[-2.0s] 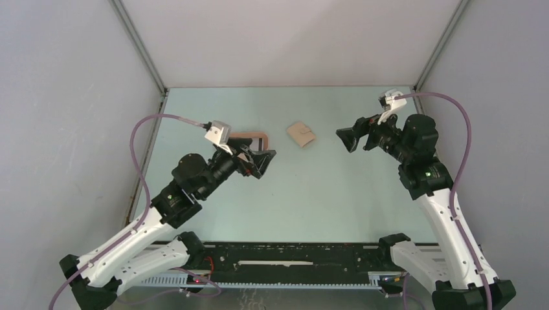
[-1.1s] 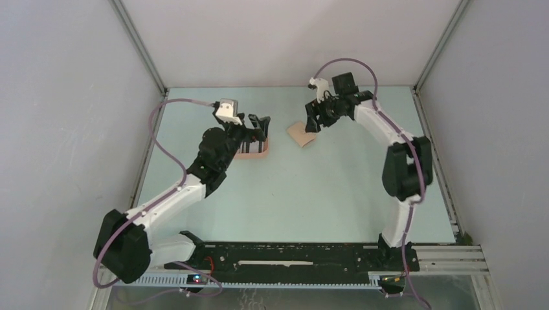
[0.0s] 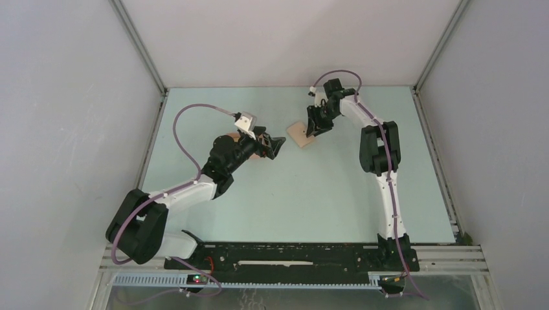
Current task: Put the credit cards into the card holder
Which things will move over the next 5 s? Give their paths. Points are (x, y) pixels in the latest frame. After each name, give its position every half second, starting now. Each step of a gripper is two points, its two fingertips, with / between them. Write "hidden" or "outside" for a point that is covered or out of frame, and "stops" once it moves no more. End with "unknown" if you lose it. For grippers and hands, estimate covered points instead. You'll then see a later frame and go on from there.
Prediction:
tan card holder: (300, 134) (299, 144) (312, 192) (313, 196) (313, 197) (314, 197) (315, 197) (313, 197) (308, 199) (309, 190) (308, 190)
robot's left gripper: (266, 129)/(284, 138) (269, 129)/(286, 139) (271, 148)/(280, 156) (283, 181)/(288, 185) (284, 186)/(288, 187) (285, 191)/(289, 191) (288, 193)/(291, 193) (288, 194)/(291, 194) (287, 193)/(294, 193) (285, 192)/(295, 192) (287, 191)/(298, 190)
robot's right gripper: (308, 136)/(314, 135) (310, 144)/(310, 144) (324, 188)/(324, 188) (323, 182)/(328, 176) (319, 196)/(313, 181) (318, 198)/(313, 189) (316, 196)/(313, 191) (314, 193)/(313, 193) (307, 187)/(307, 187) (307, 172)/(307, 172) (309, 170)/(309, 170)

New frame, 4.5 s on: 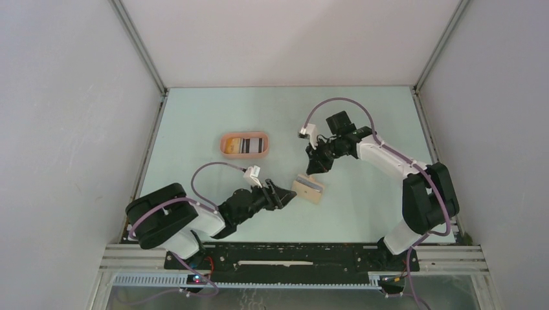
robot's left gripper: (285, 193)/(295, 192) (287, 191)/(298, 189) (280, 187)/(291, 186) (294, 182)/(299, 183) (300, 194)/(305, 195) (295, 198)/(301, 198) (291, 188)/(297, 188) (293, 179)/(299, 181) (282, 167)/(289, 171) (257, 166)/(272, 171) (261, 166)/(275, 171)
robot's right gripper: (308, 172)/(308, 171) (309, 170)/(309, 170) (311, 168)/(311, 168) (313, 167)/(313, 167) (314, 167)/(314, 167) (316, 169)/(316, 169) (327, 177)/(327, 177) (337, 168)/(343, 161) (320, 169)/(329, 157) (321, 184)/(326, 183) (321, 189)/(327, 188)

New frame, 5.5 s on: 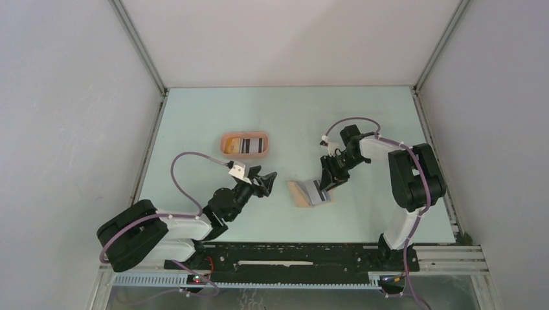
robot's left gripper: (261, 166)/(275, 172) (262, 166)/(276, 172) (262, 166)/(275, 172) (269, 175)/(278, 182) (290, 185)/(297, 189) (297, 193)/(304, 196) stops
robot's right gripper: (320, 190)/(325, 189) (317, 189)/(320, 189) (304, 191)/(306, 191) (295, 197)/(298, 196) (314, 184)/(319, 182) (315, 192)/(320, 190) (316, 193)/(321, 191) (314, 193)/(320, 192) stops

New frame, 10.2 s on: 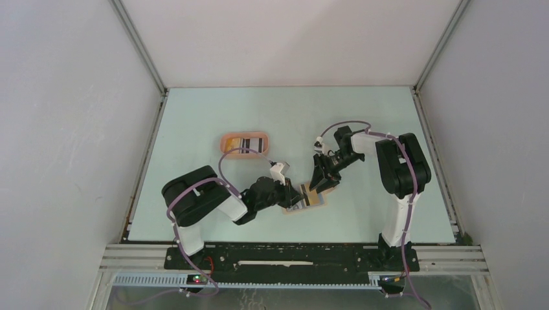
robot's left gripper: (302, 195)/(303, 196) (301, 194)/(303, 195) (300, 194)/(305, 195) (298, 193)/(305, 196) (291, 200)/(297, 202) (286, 199)/(290, 200) (298, 194)/(301, 194) stops
robot's right gripper: (309, 189)/(316, 192) (309, 188)/(314, 190) (305, 186)/(309, 189) (299, 189)/(303, 192) (298, 190)/(301, 193) (301, 191)/(305, 192) (309, 188)/(314, 186) (311, 193)/(317, 191) (309, 194)/(316, 191) (307, 195)/(314, 194) (308, 189)/(313, 191)

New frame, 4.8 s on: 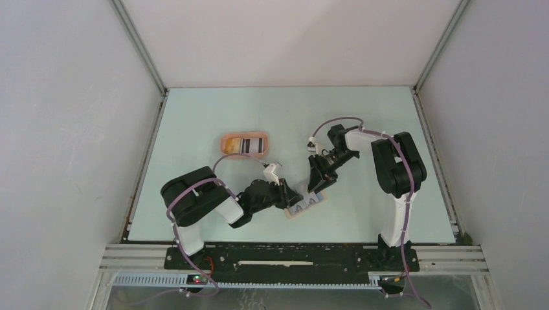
robot's left gripper: (299, 196)/(302, 196) (299, 196)/(302, 196) (292, 196)/(297, 197) (283, 197)/(287, 198) (280, 197)/(284, 198) (287, 200)/(290, 200) (295, 197)/(298, 197) (293, 195)/(296, 195) (281, 190)/(285, 190) (267, 181)/(274, 182) (271, 191)/(273, 191)
robot's right gripper: (308, 191)/(314, 192) (306, 187)/(310, 190) (303, 190)/(306, 192) (297, 199)/(301, 201) (297, 201)/(301, 201) (300, 196)/(304, 194) (301, 198)/(305, 195) (299, 200)/(304, 197) (301, 199)/(303, 198) (304, 197)/(304, 197) (307, 184)/(307, 183)

